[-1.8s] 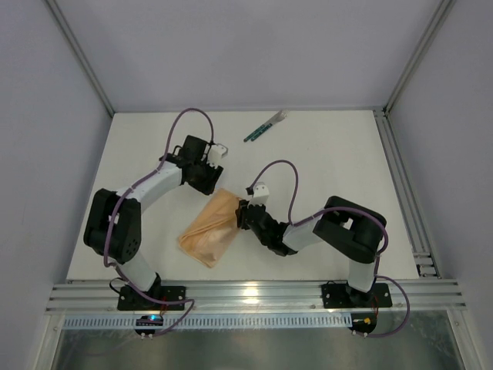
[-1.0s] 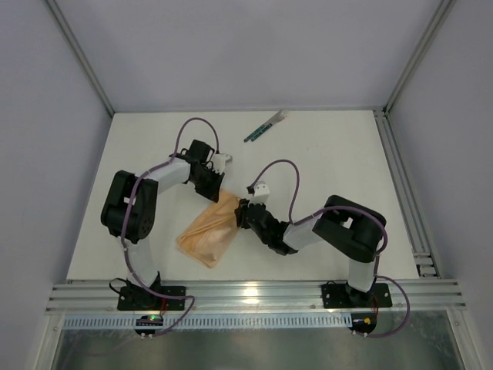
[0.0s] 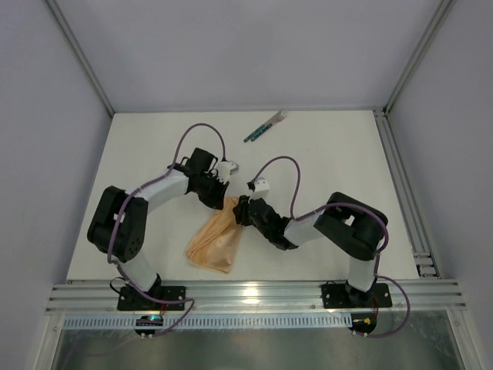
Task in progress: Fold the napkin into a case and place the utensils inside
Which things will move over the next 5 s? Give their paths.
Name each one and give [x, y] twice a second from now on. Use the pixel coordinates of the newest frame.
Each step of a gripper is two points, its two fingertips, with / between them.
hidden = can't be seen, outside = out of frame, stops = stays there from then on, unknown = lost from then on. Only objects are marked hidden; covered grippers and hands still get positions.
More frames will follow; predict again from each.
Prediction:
peach cloth napkin: [217, 238] [213, 235] [219, 240] [217, 239] [218, 239] [221, 241] [223, 243] [228, 247] [229, 247] [233, 247] [235, 247]
robot's left gripper: [223, 208]/[223, 208] [225, 206]/[225, 206] [231, 217]/[231, 217] [232, 217]/[232, 217] [234, 218]/[234, 218] [238, 221]/[238, 221] [240, 222]/[241, 224] [242, 223]/[246, 228] stops
robot's right gripper: [234, 210]/[242, 208] [233, 209]/[241, 208] [235, 209]/[242, 208] [242, 214]/[249, 214] [247, 215]/[248, 214] [248, 215]/[248, 215] [250, 216]/[250, 216] [246, 215]/[248, 215] [243, 216]/[248, 215] [242, 214]/[242, 214] [243, 214]/[246, 214]

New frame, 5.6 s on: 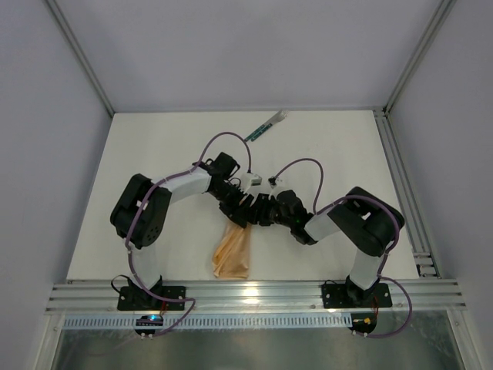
peach cloth napkin: [234, 247] [235, 245] [235, 243] [235, 241] [235, 238] [236, 240] [237, 242] [237, 243] [238, 243] [242, 241] [248, 238]
robot's left gripper: [240, 220]/[246, 227] [239, 218]/[246, 225] [239, 217]/[245, 224] [237, 204]/[242, 210] [216, 188]/[227, 197] [221, 197]/[231, 203] [209, 192]/[218, 199] [209, 204]/[216, 218] [214, 207]/[219, 217] [219, 213]/[219, 213] [219, 213]/[219, 213]
robot's right gripper: [240, 215]/[246, 215] [240, 215]/[241, 215] [241, 214]/[241, 214] [238, 213]/[238, 213] [232, 215]/[232, 215] [230, 219]/[230, 219] [228, 220]/[228, 220] [226, 220]/[226, 220] [226, 221]/[227, 220] [228, 221]/[231, 217] [235, 218]/[241, 210]

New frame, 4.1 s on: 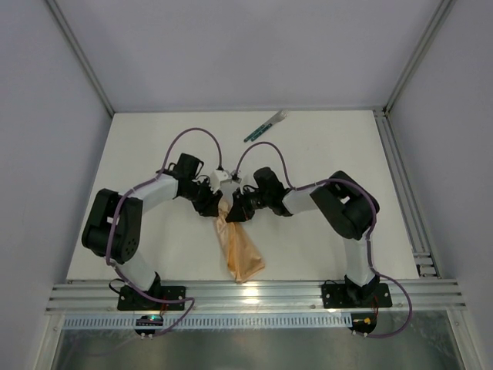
peach cloth napkin: [238, 243] [244, 240] [249, 237] stops
robot's left gripper: [216, 210]/[219, 215] [219, 212]/[219, 212] [219, 212]/[219, 212] [219, 212]/[219, 212] [219, 212]/[219, 212] [217, 211]/[220, 214] [215, 190]/[220, 195] [225, 196]/[227, 198] [219, 194]/[222, 197] [224, 207]/[227, 211] [222, 208]/[227, 217]
robot's right gripper: [226, 221]/[228, 220] [229, 220]/[233, 216] [235, 217]/[241, 208] [239, 215]/[247, 208] [231, 219]/[239, 214] [233, 218]/[233, 218] [231, 220]/[231, 220] stops

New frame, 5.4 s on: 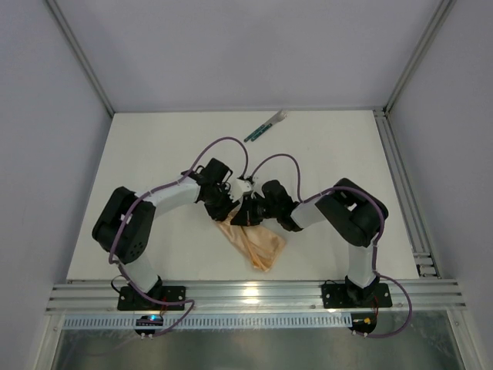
peach cloth napkin: [251, 238] [252, 236] [253, 234] [253, 234] [258, 230] [261, 227] [260, 228] [260, 229] [258, 228] [255, 228] [253, 225]
robot's left gripper: [222, 215]/[224, 220] [222, 212]/[222, 212] [222, 210]/[222, 210] [221, 203]/[226, 210] [224, 205]/[224, 205] [222, 198]/[226, 203] [225, 199]/[232, 211] [231, 210]/[231, 210] [229, 205]/[229, 205] stops
robot's right gripper: [231, 223]/[231, 223] [232, 220]/[232, 220] [233, 218]/[233, 218] [233, 218]/[233, 218] [238, 216]/[238, 216] [242, 215]/[242, 215] [240, 216]/[240, 216] [238, 217]/[241, 216] [247, 219]/[254, 214] [253, 245]/[263, 235] [262, 243]/[264, 241]

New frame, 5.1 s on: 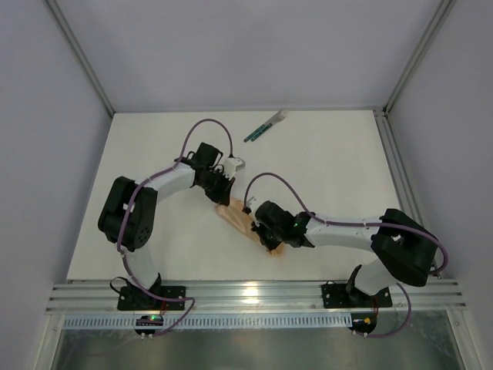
peach cloth napkin: [253, 225] [250, 218] [249, 216] [248, 214] [249, 211] [250, 212] [250, 209] [252, 207] [252, 205] stops
robot's left gripper: [229, 204]/[229, 204] [225, 201]/[225, 201] [224, 180]/[231, 187] [236, 195]/[239, 206] [246, 204]/[244, 220] [247, 216]/[246, 219] [248, 216]/[248, 216] [248, 212]/[248, 212] [249, 207]/[249, 207] [249, 202]/[249, 202] [251, 198]/[251, 199]
robot's right gripper: [263, 242]/[263, 242] [260, 234]/[260, 234] [257, 234]/[257, 234] [255, 229]/[255, 229] [254, 227]/[254, 227] [253, 227]/[253, 227] [256, 223]/[261, 220] [266, 198]/[272, 195] [265, 196]/[270, 194] [263, 203]/[266, 202] [263, 208]/[269, 205]

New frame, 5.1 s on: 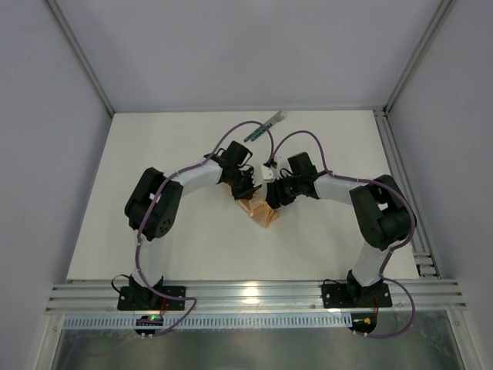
peach cloth napkin: [252, 202] [251, 202] [251, 202] [249, 199] [248, 196] [244, 205] [241, 218] [237, 229] stops
robot's left gripper: [251, 198]/[251, 199] [251, 197]/[251, 200] [250, 194]/[251, 200] [251, 188]/[253, 196] [253, 177]/[258, 187] [214, 164]/[225, 173] [218, 183]/[222, 187] [201, 220]/[204, 224] [197, 210]/[204, 217] [201, 218]/[204, 220] [207, 217]/[207, 217]
robot's right gripper: [264, 207]/[271, 204] [279, 191]/[289, 189] [263, 194]/[271, 193] [262, 201]/[268, 200] [265, 202]/[266, 202] [264, 205]/[265, 205] [258, 216]/[259, 216] [256, 224]/[257, 224] [256, 219]/[257, 218] stops

